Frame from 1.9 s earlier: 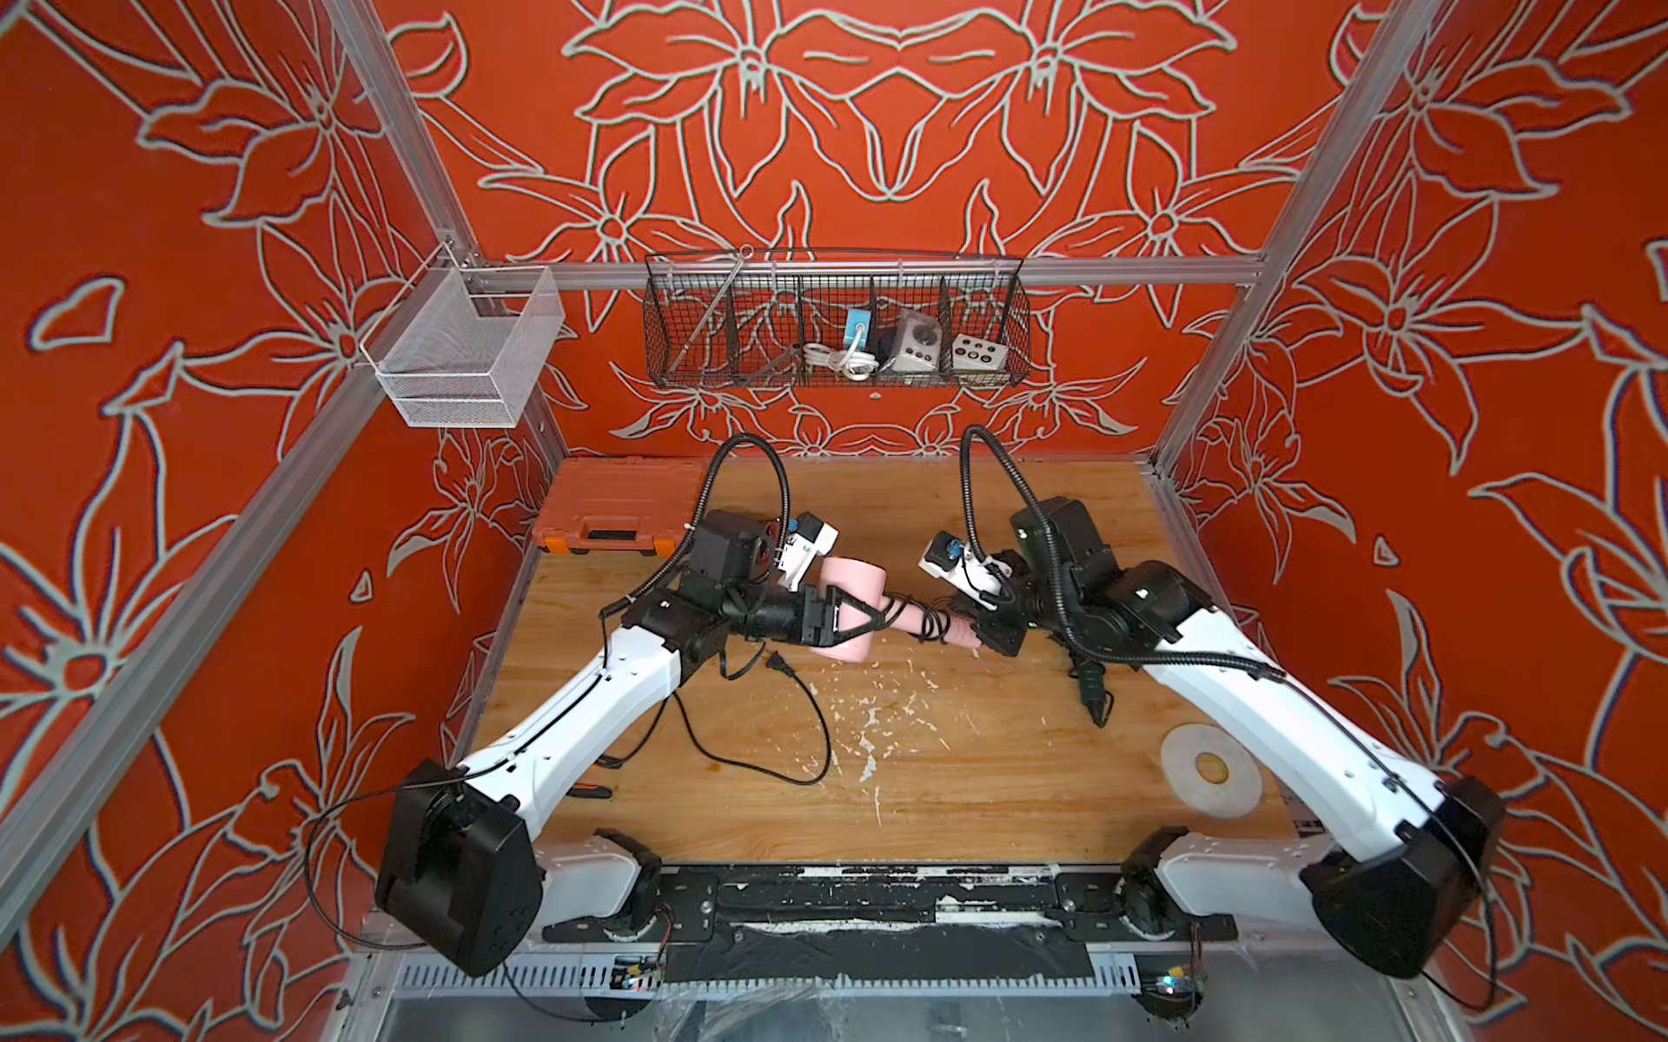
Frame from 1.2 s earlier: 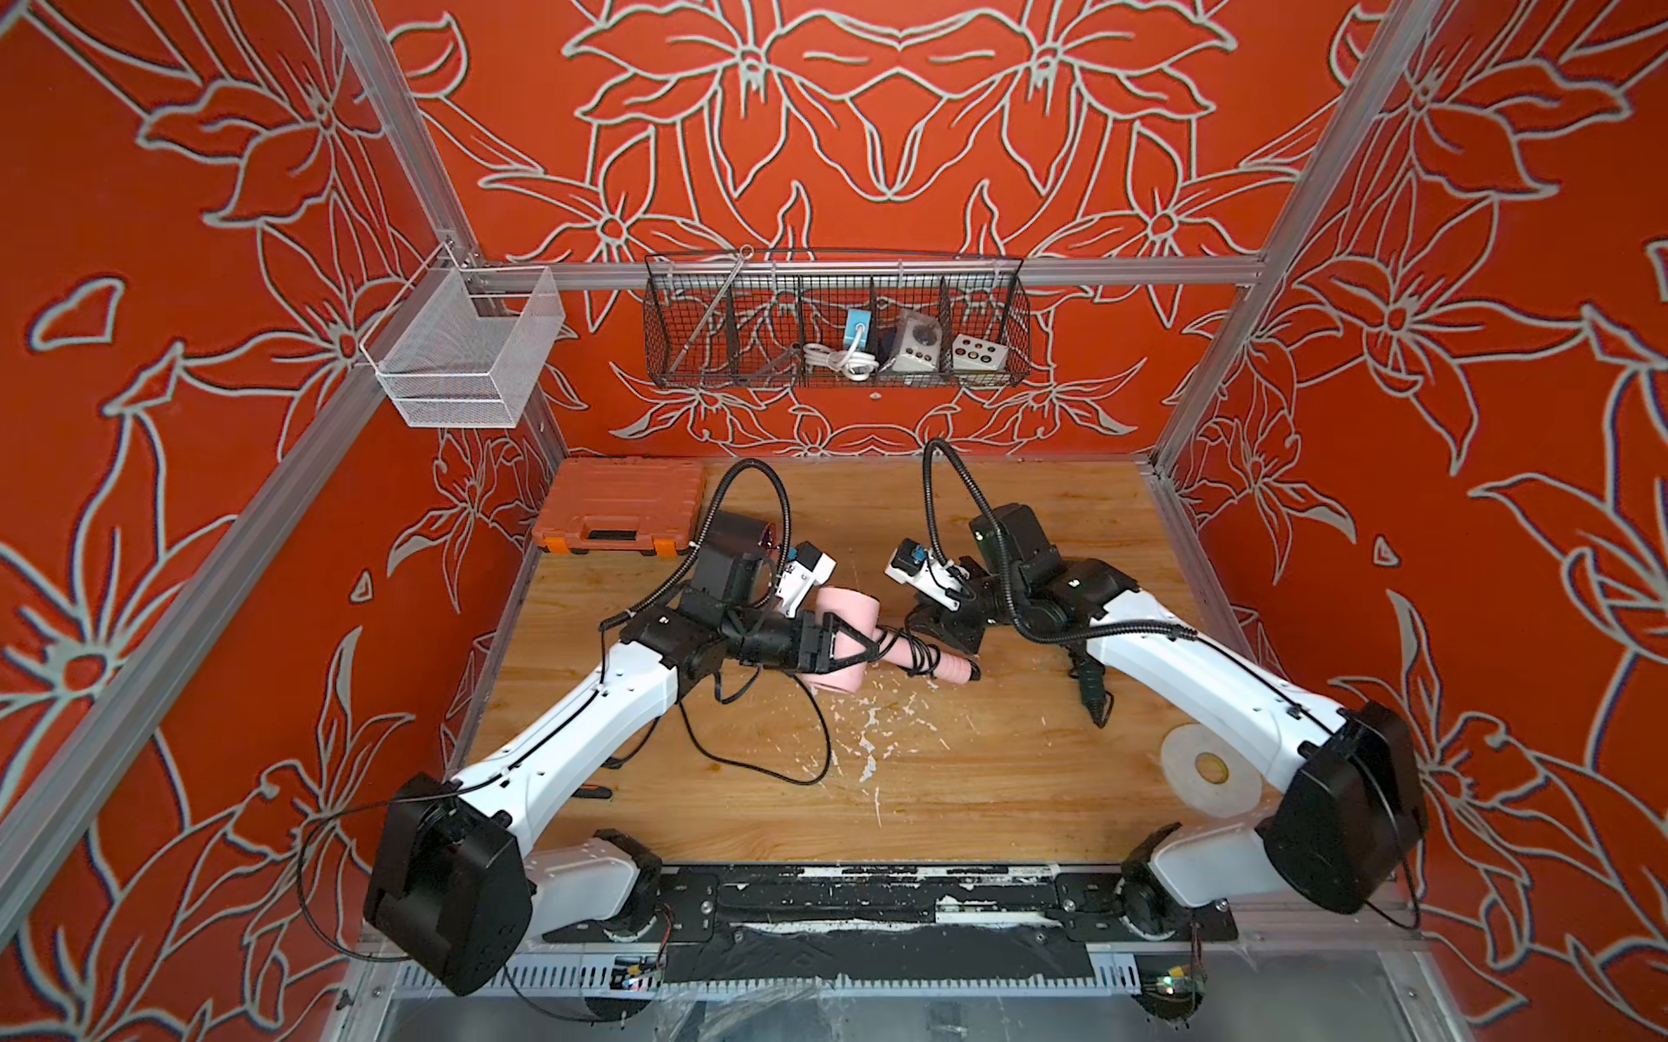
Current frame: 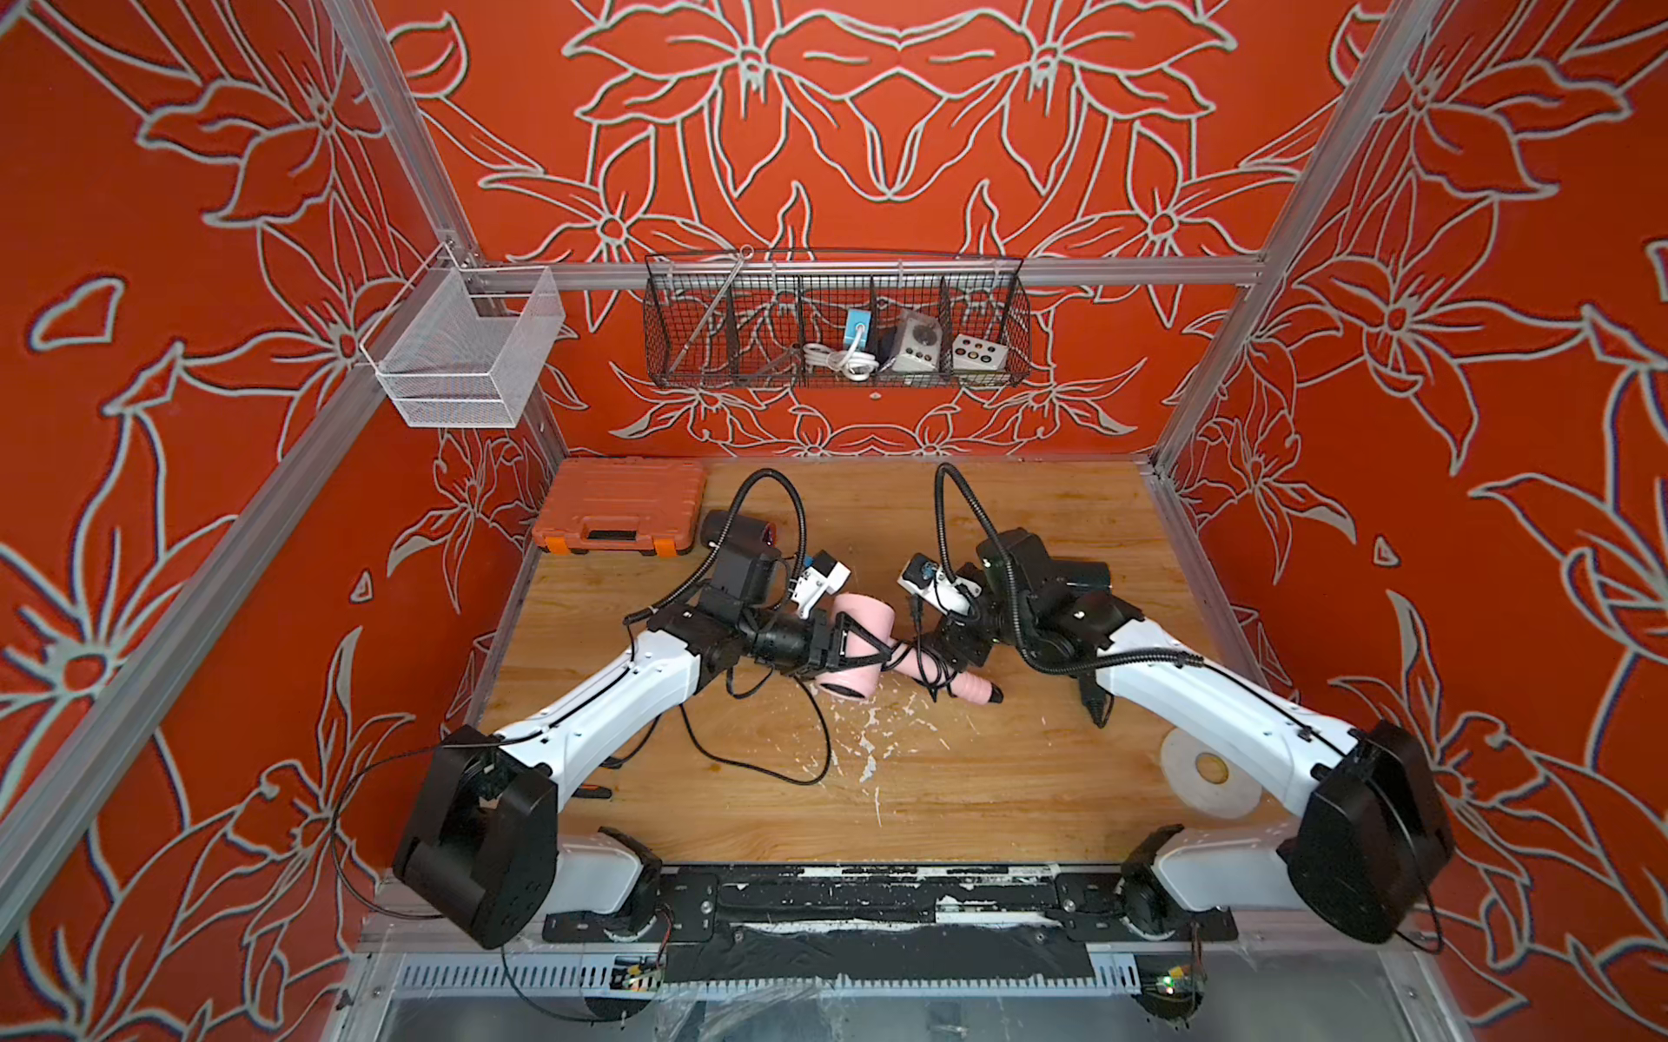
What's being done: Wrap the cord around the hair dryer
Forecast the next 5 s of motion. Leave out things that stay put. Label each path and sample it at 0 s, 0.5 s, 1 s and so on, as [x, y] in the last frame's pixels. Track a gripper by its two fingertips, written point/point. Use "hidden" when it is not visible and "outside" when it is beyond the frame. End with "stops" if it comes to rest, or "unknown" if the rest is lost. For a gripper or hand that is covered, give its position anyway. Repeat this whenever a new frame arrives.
pink hair dryer: [894, 656] [897, 652] [905, 629] [901, 582] [889, 540] [889, 533] [889, 531] [893, 532] [905, 533] [908, 541] [892, 594]
robot's left gripper: [863, 664]/[888, 656] [868, 665]/[892, 652] [874, 639]/[891, 627] [868, 592]/[879, 577] [853, 556]/[861, 539] [855, 550]/[860, 532] [854, 547]/[858, 529] [855, 546]/[858, 528] [875, 552]/[876, 532] [875, 549]/[879, 526] [869, 569]/[885, 557]
robot's right gripper: [915, 640]/[941, 590] [917, 641]/[945, 593] [953, 588]/[994, 542] [1046, 549]/[1109, 513] [1024, 600]/[1073, 574] [995, 598]/[1029, 565] [986, 585]/[1002, 567] [993, 572]/[998, 566] [951, 551]/[955, 546] [938, 632]/[943, 627] [946, 660]/[951, 654]

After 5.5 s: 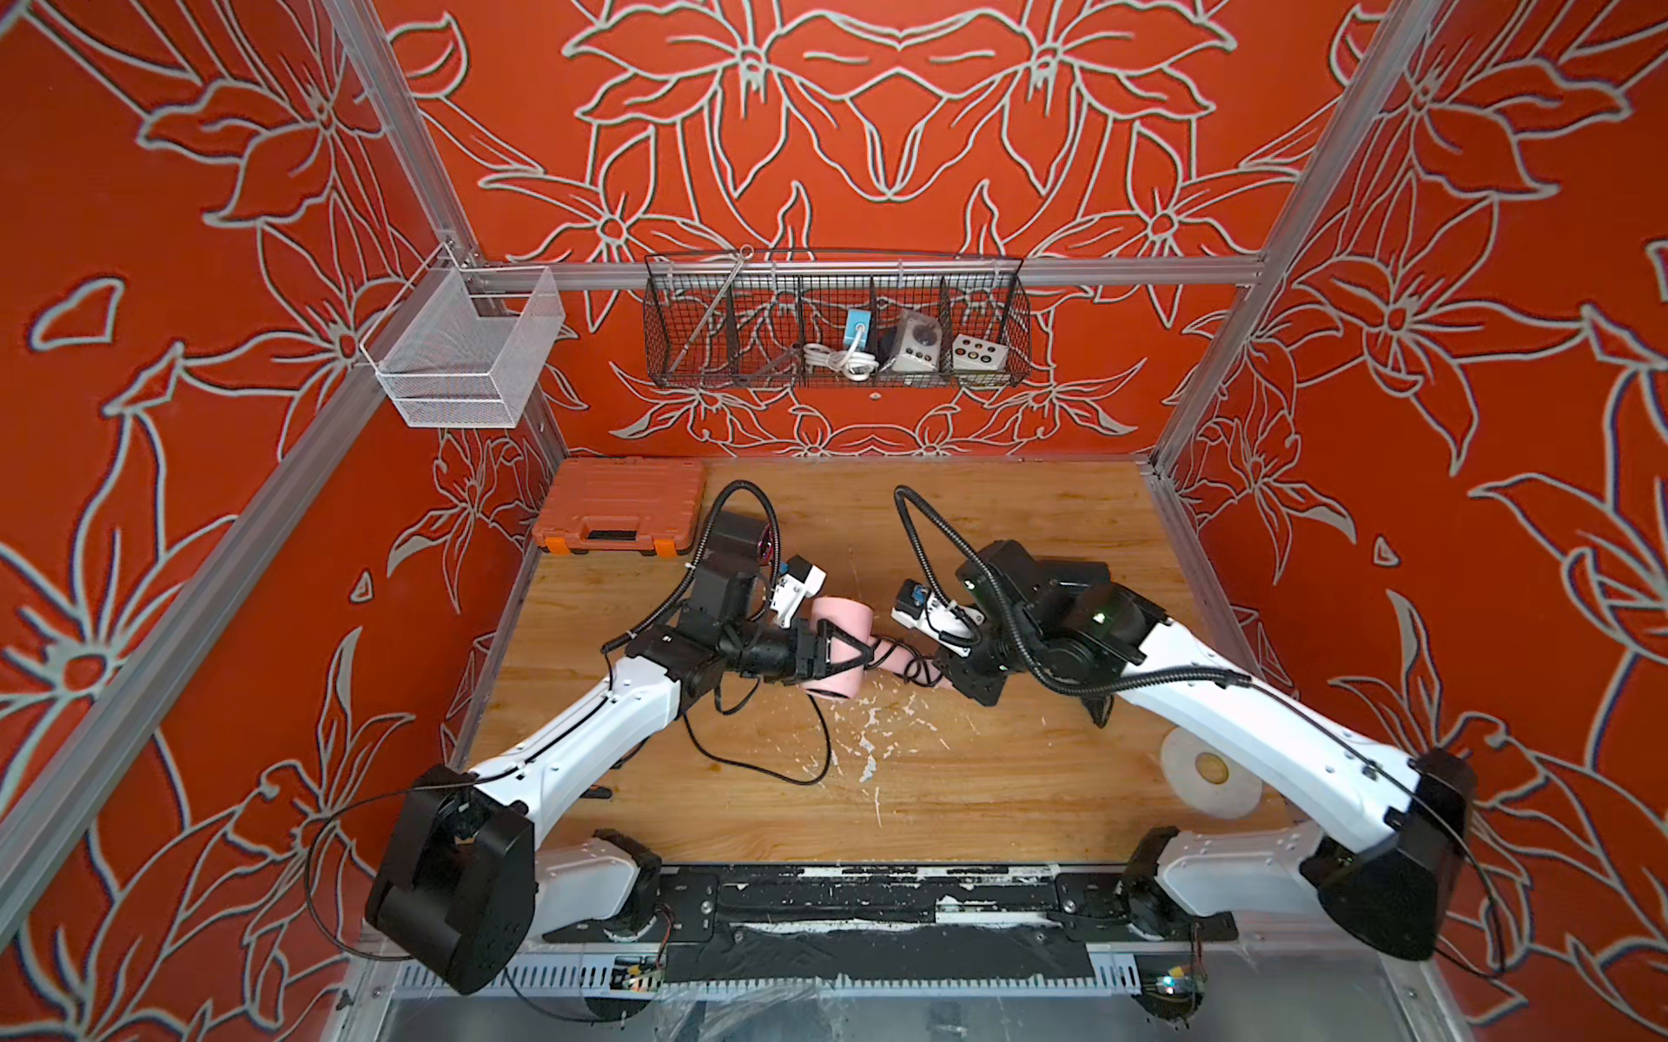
pink hair dryer: [876, 651] [863, 671] [862, 681] [868, 691] stops
robot's left gripper: [844, 662]/[870, 656] [835, 683]/[865, 676] [828, 696]/[860, 685] stops
robot's right gripper: [939, 662]/[943, 654] [914, 660]/[917, 652] [893, 672]/[895, 665] [881, 680]/[894, 648] [877, 685]/[893, 647] [882, 685]/[899, 651] [895, 686]/[911, 658] [907, 686]/[927, 655] [919, 685]/[945, 651] [933, 687]/[962, 654] [940, 694]/[970, 662]

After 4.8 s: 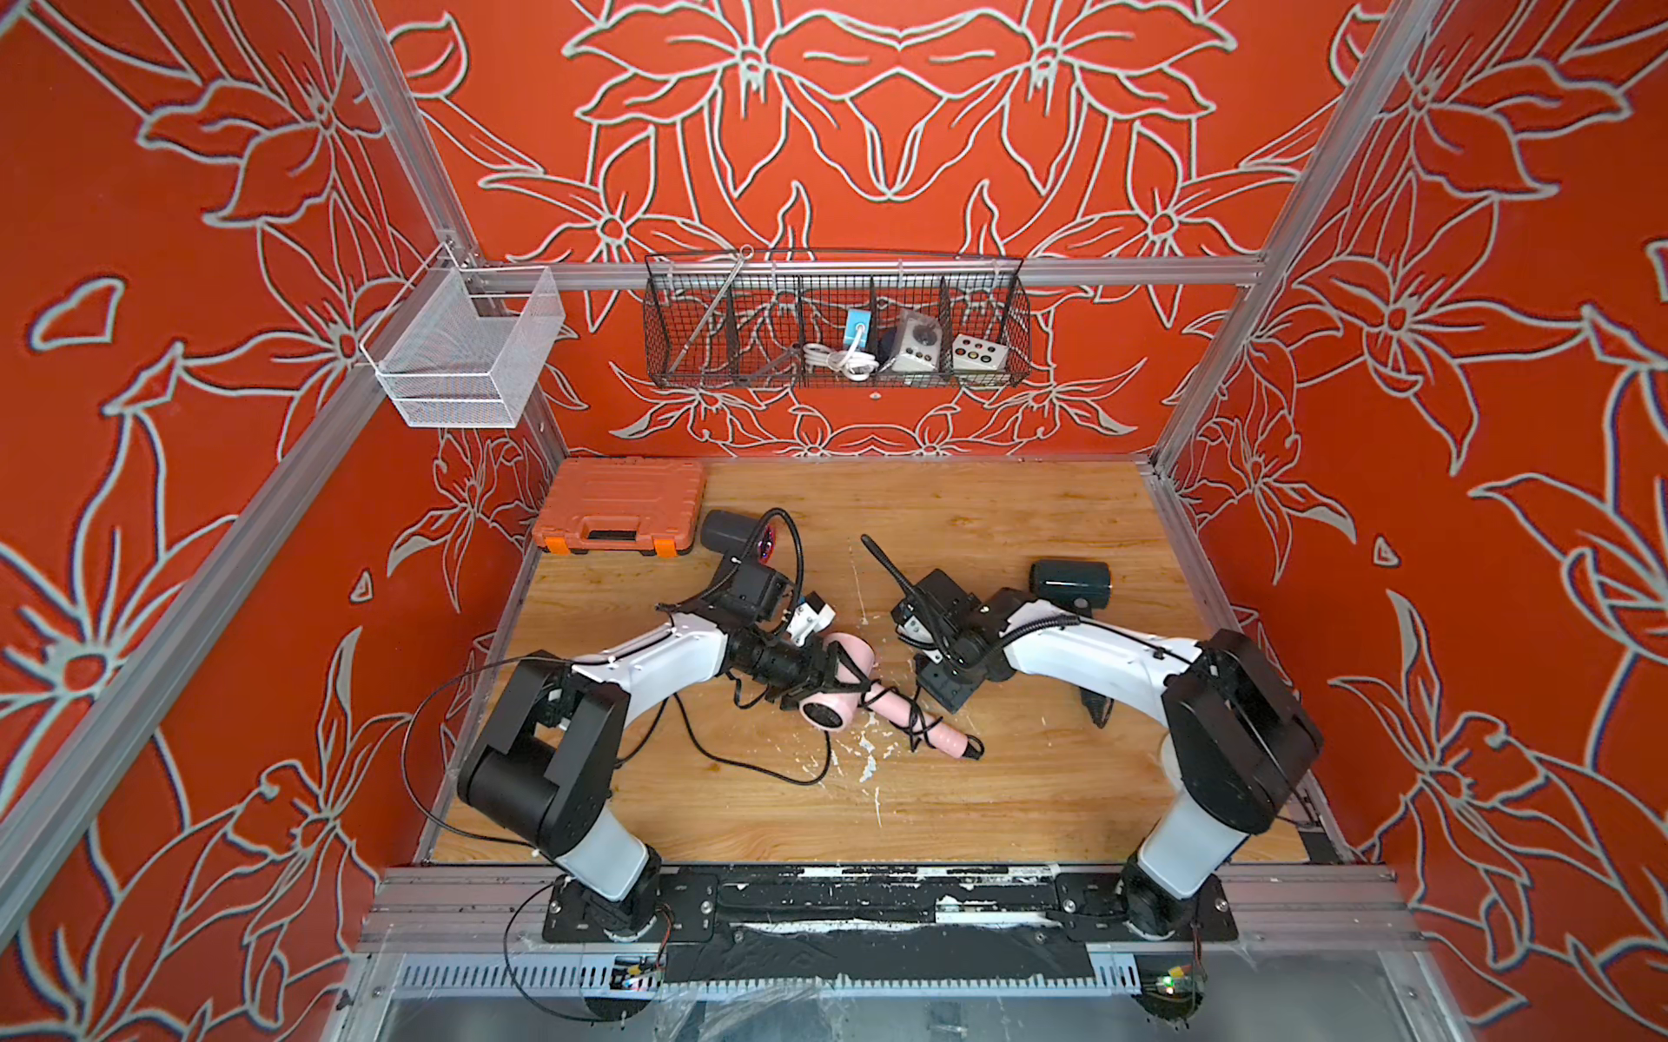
robot's right gripper: [939, 692]/[967, 660] [942, 690]/[972, 658] [939, 674]/[970, 644] [957, 661]/[995, 632] [920, 728]/[955, 682] [894, 738]/[924, 690] [887, 742]/[915, 694] [879, 740]/[907, 693] [867, 740]/[892, 694] [863, 739]/[881, 701] [866, 729]/[878, 706]

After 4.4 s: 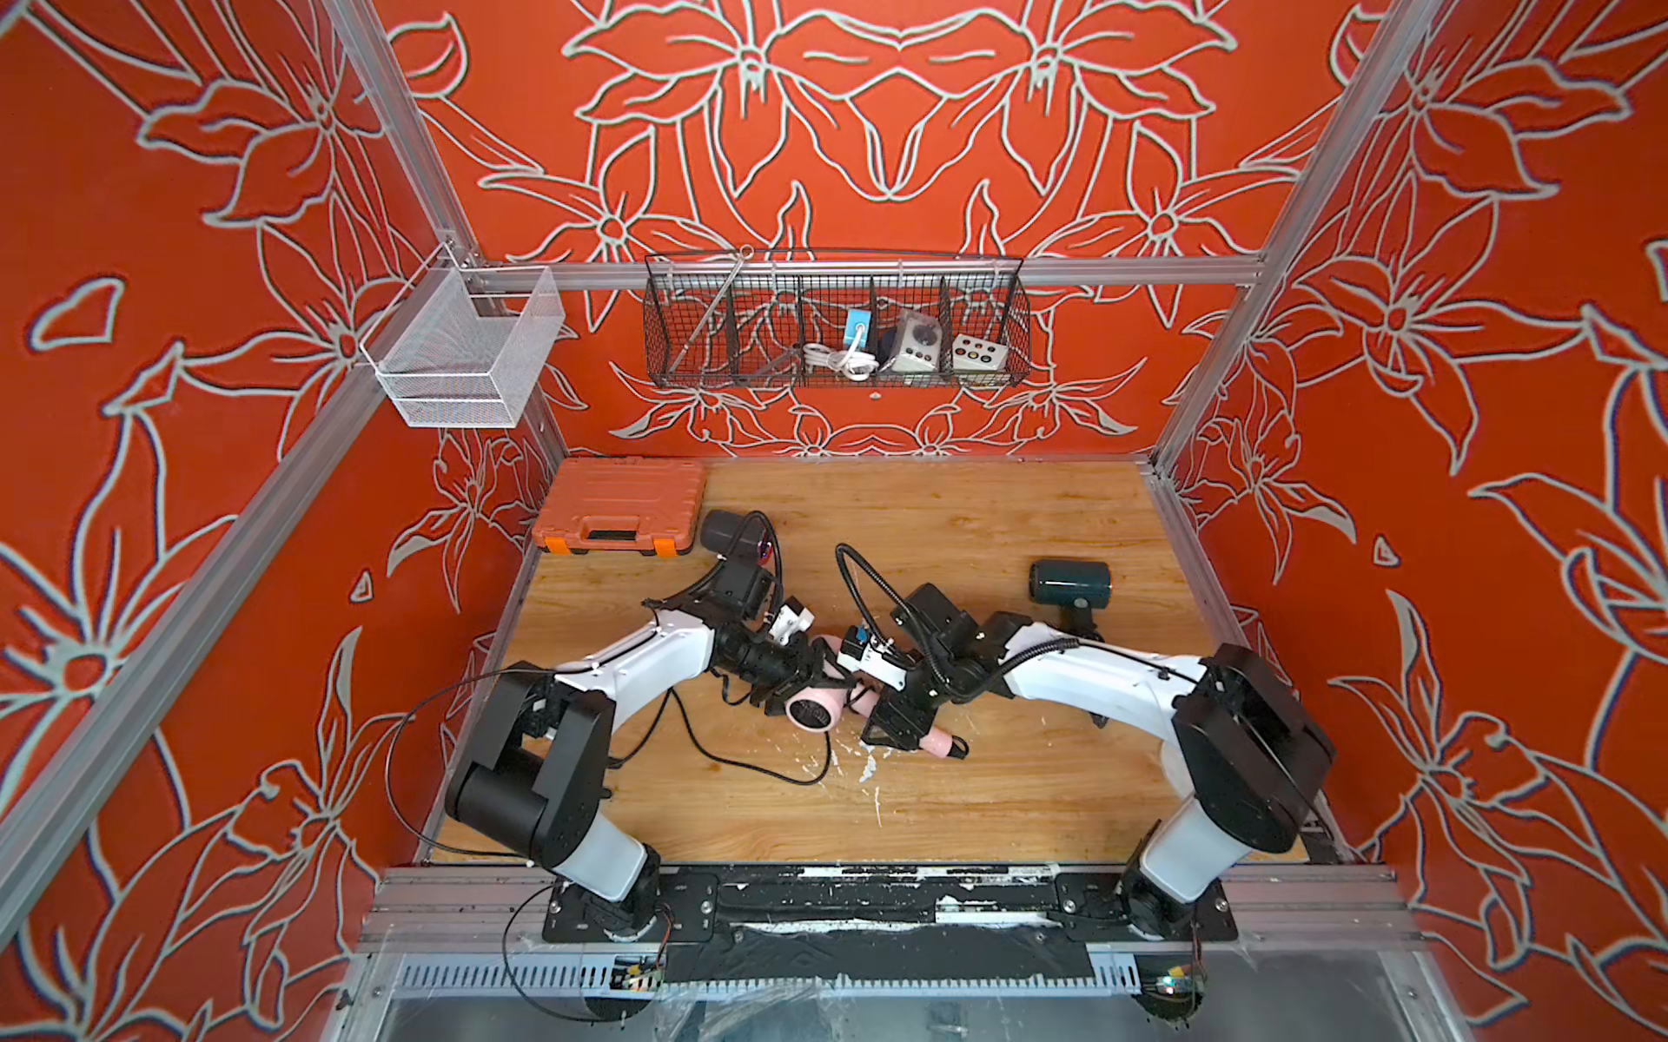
pink hair dryer: [863, 701] [864, 700] [865, 699] [865, 698] [888, 693] [913, 682] [932, 666] stops
robot's left gripper: [820, 705]/[853, 685] [817, 706]/[850, 684] [817, 707]/[850, 683] [823, 694]/[854, 670] [829, 666]/[868, 637] [824, 650]/[865, 625] [822, 649]/[863, 626] [815, 651]/[858, 630] [757, 627]/[810, 611] [691, 607]/[741, 606] [696, 606]/[741, 605]
robot's right gripper: [864, 742]/[883, 701] [866, 728]/[878, 705] [866, 730]/[877, 707] [871, 725]/[881, 705] [891, 719]/[903, 705] [921, 705]/[939, 693] [941, 690]/[983, 672] [942, 674]/[994, 652] [946, 658]/[1004, 637] stops

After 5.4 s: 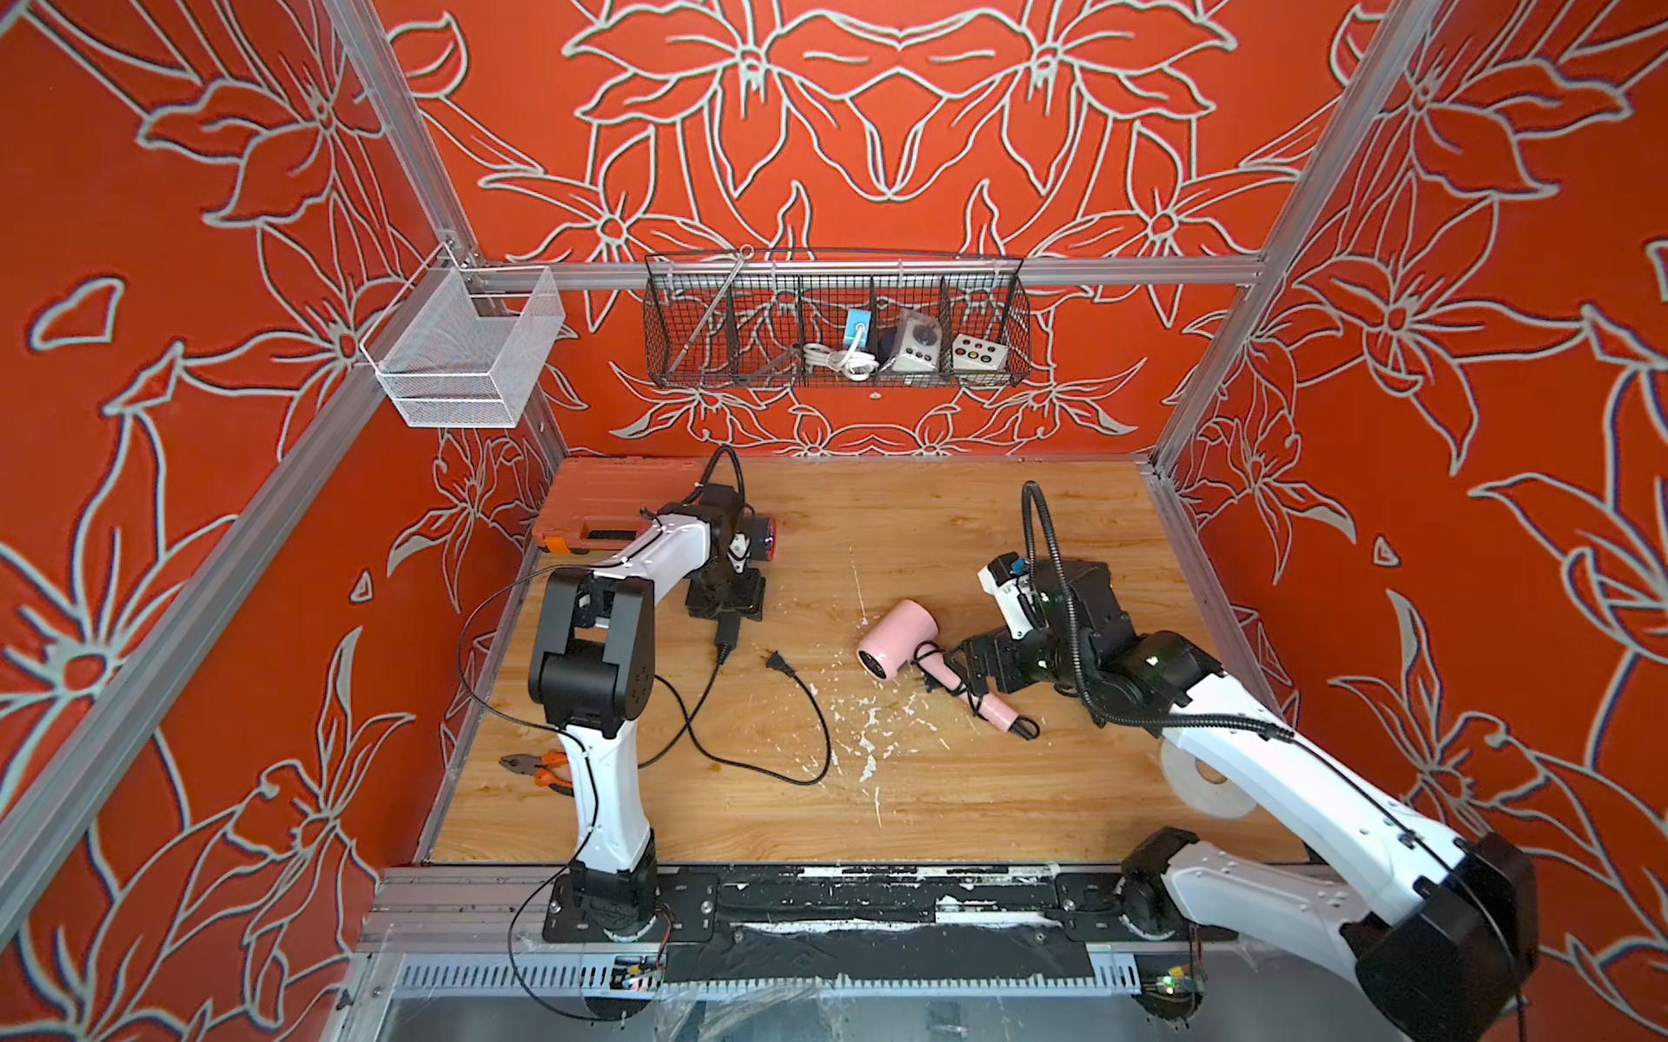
dark grey hair dryer: [735, 573] [735, 573] [747, 581] [761, 552] [805, 549] [826, 556] [839, 563] [852, 570] [846, 552] [844, 578] [862, 595]
robot's left gripper: [719, 616]/[759, 617] [719, 611]/[750, 612] [738, 610]/[753, 611] [747, 590]/[764, 591] [793, 596]/[810, 599] [814, 606]/[831, 610] [829, 616]/[846, 624] [836, 615]/[854, 622] [797, 587]/[857, 614] [740, 509]/[796, 535] [803, 534]/[828, 567]
robot's right gripper: [947, 656]/[1002, 637] [949, 657]/[1005, 639] [949, 654]/[1004, 637] [922, 633]/[971, 619] [873, 581]/[898, 577] [836, 585]/[847, 581] [835, 580]/[849, 578] [834, 572]/[841, 571] [830, 559]/[838, 558] [838, 594]/[844, 585] [862, 621]/[861, 606]

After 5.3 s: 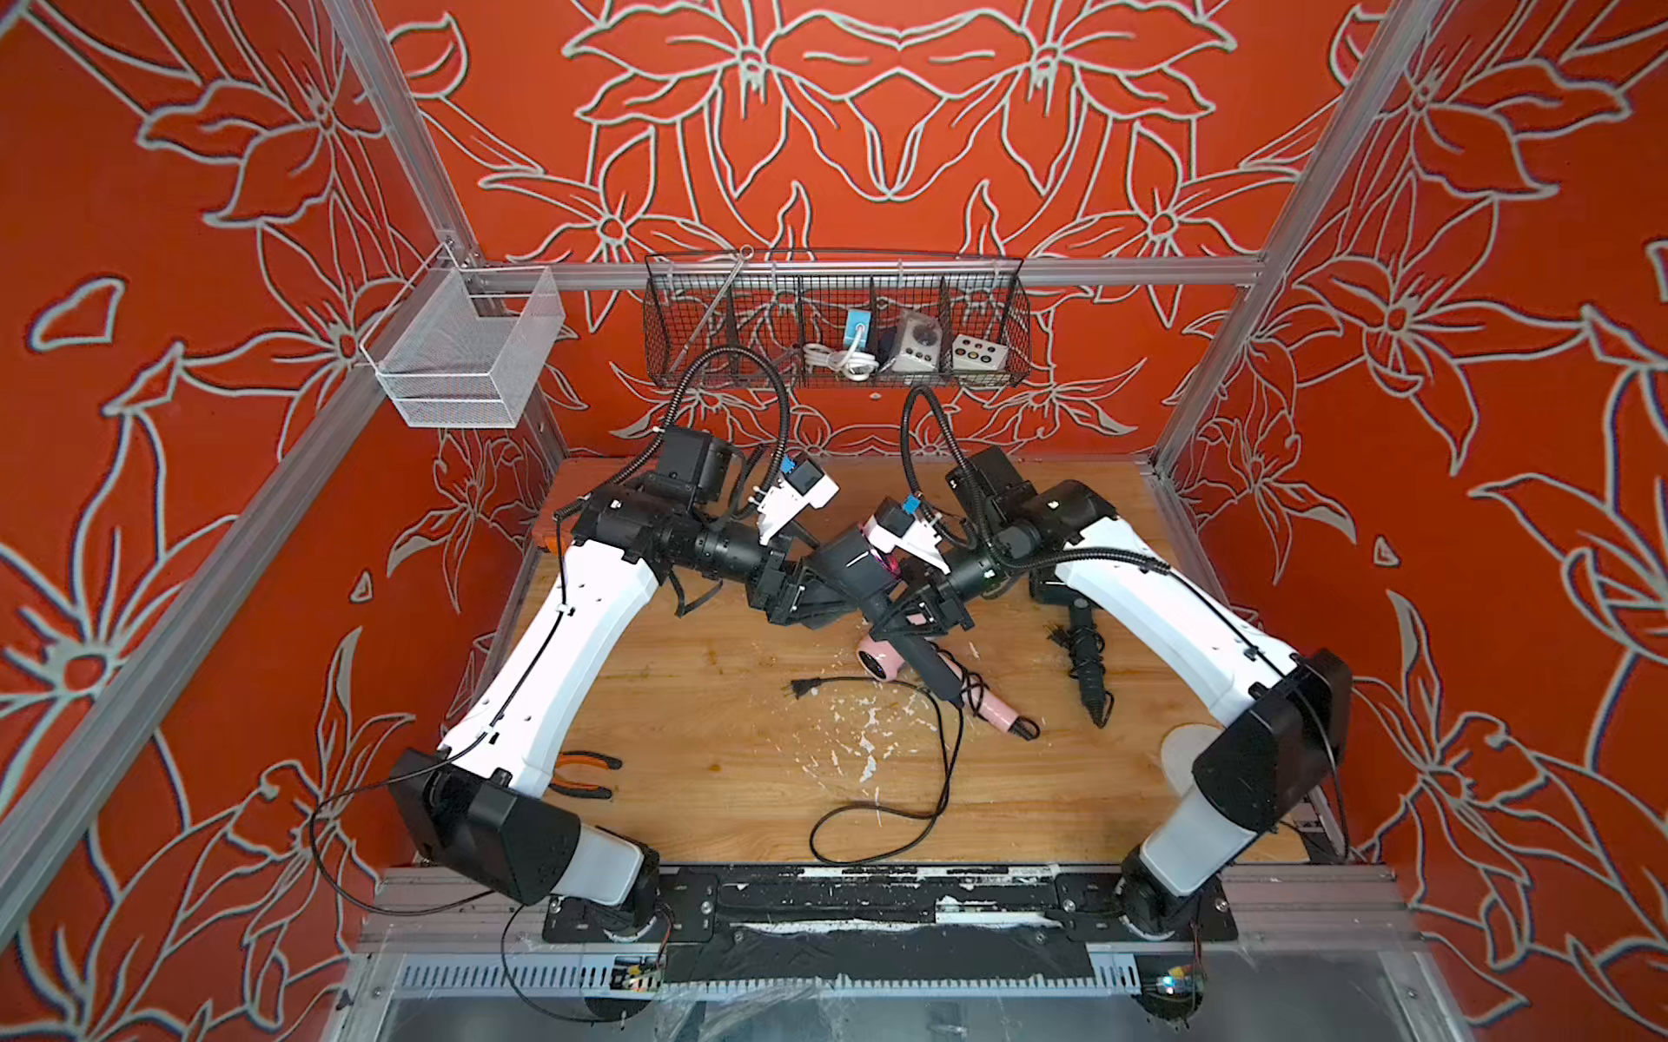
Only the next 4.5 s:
dark grey hair dryer: [876, 602] [881, 604] [881, 599] [821, 521] [805, 505] [800, 492] [784, 474] [740, 435] [742, 389] [748, 386]
robot's left gripper: [837, 564]/[855, 603] [848, 583]/[867, 618] [843, 575]/[865, 609] [775, 507]/[810, 538] [761, 490]/[799, 518] [759, 481]/[798, 505] [740, 467]/[782, 486] [696, 440]/[740, 447] [703, 397]/[740, 398] [711, 396]/[744, 397]
robot's right gripper: [873, 633]/[868, 617] [874, 645]/[869, 630] [868, 632]/[865, 618] [895, 569]/[903, 529] [939, 598]/[978, 570] [941, 625]/[976, 624] [928, 608]/[930, 609] [963, 517]/[965, 516] [1039, 446]/[1042, 444] [1077, 402]/[1082, 400]

